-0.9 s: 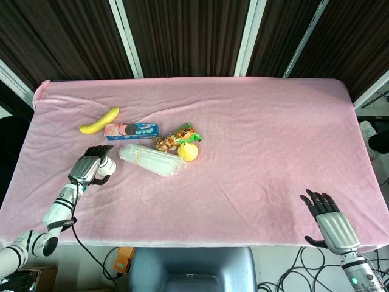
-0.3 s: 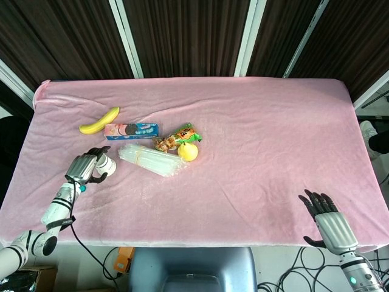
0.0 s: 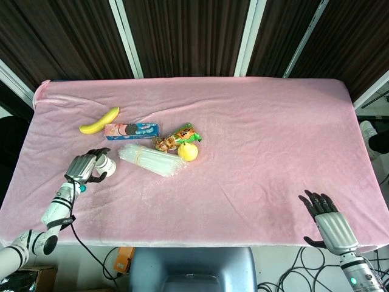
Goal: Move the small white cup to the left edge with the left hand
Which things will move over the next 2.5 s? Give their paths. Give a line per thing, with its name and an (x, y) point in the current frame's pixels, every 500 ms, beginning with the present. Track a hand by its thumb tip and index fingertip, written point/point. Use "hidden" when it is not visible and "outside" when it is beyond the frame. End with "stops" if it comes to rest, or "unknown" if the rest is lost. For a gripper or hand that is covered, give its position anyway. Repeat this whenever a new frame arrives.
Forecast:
small white cup: (105, 165) (100, 166) (84, 177) (79, 184) stops
left robot hand: (106, 172)/(110, 149) (102, 170)/(105, 153) (86, 181)/(89, 165) (82, 188)/(86, 169) (80, 191)/(79, 161) (62, 214)/(60, 182)

